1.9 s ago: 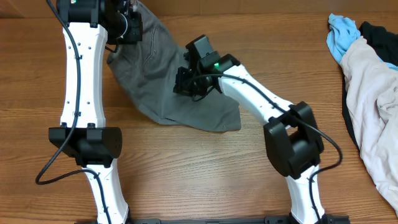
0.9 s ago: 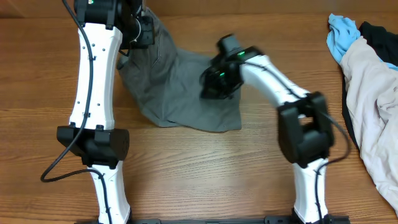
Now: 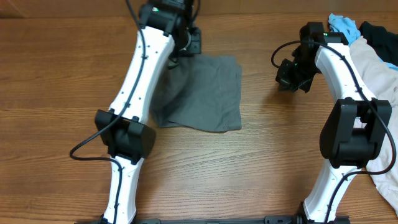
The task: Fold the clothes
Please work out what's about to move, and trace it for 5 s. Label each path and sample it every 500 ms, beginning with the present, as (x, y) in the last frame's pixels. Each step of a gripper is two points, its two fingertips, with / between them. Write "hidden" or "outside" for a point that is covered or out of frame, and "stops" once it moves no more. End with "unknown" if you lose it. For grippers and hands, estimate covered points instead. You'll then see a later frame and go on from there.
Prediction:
robot's left gripper: (191, 51)/(193, 51) (211, 49)/(215, 49) (212, 54)/(212, 54) (199, 45)/(199, 45) (209, 63)/(209, 63) (212, 61)/(212, 61) (226, 44)/(226, 44) (235, 59)/(235, 59) (233, 43)/(233, 43) (229, 57)/(229, 57) (234, 69)/(234, 69)
robot's right gripper: (279, 89)/(279, 90) (278, 97)/(278, 98) (271, 97)/(271, 97) (232, 89)/(232, 89) (223, 110)/(223, 110) (224, 114)/(224, 114) stops

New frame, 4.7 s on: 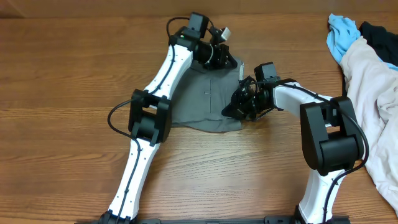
grey shorts: (202, 91) (203, 91) (203, 91) (203, 91) (203, 91) (193, 93) (168, 96) (143, 100) stops
robot's left gripper: (236, 63)/(236, 63) (234, 68)/(234, 68) (206, 32)/(207, 32) (184, 75)/(184, 75) (189, 109)/(189, 109) (174, 111)/(174, 111) (111, 95)/(119, 93) (108, 77)/(117, 73) (139, 95)/(140, 95) (150, 112)/(150, 112) (138, 116)/(138, 116)
robot's right gripper: (224, 114)/(224, 114) (224, 114)/(224, 114) (235, 71)/(251, 82) (277, 71)/(303, 86) stops

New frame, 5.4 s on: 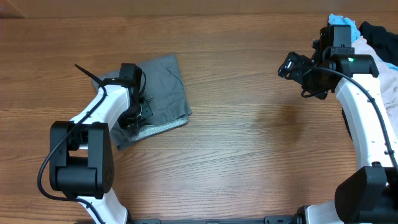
grey shorts: (143, 100) (136, 80) (126, 81) (126, 81) (126, 81) (126, 81) (125, 81) (119, 78) (89, 80) (67, 79) (63, 79)
robot's left gripper: (139, 123)/(139, 123) (115, 99)/(117, 98) (97, 89)/(110, 81) (82, 89)/(107, 82) (75, 104)/(98, 98) (84, 107)/(99, 103) (93, 104)/(94, 104) (80, 97)/(81, 97) (57, 104)/(58, 103) (36, 105)/(37, 104) (31, 105)/(39, 98)

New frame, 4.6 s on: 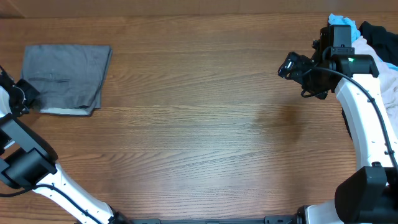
robot's left gripper: (34, 102)/(35, 102) (27, 110)/(45, 95) (10, 86)/(35, 66) (67, 56)/(95, 42) (78, 54)/(107, 42) stops
robot's right gripper: (279, 71)/(305, 86) (279, 71)/(305, 86) (279, 71)/(305, 86) (279, 71)/(305, 86) (279, 71)/(305, 86) (279, 71)/(305, 86) (279, 71)/(305, 86) (271, 69)/(303, 77) (307, 125)/(341, 123) (299, 125)/(329, 121) (295, 120)/(323, 118)

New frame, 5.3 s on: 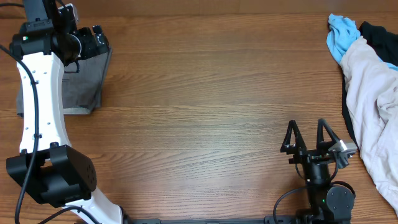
robot's left gripper: (77, 54)/(106, 42) (77, 54)/(106, 42) (77, 54)/(106, 42) (77, 54)/(106, 42) (77, 54)/(106, 42) (64, 33)/(106, 26) (29, 63)/(88, 64) (39, 121)/(93, 117) (79, 144)/(118, 137) (90, 126)/(121, 120) (103, 127)/(131, 124)
robot's right gripper: (291, 121)/(319, 120) (281, 126)/(312, 124) stops

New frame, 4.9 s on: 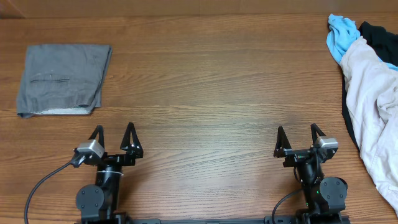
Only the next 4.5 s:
robot's left gripper: (101, 127)/(130, 123) (109, 132)/(139, 129) (107, 132)/(140, 132) stops

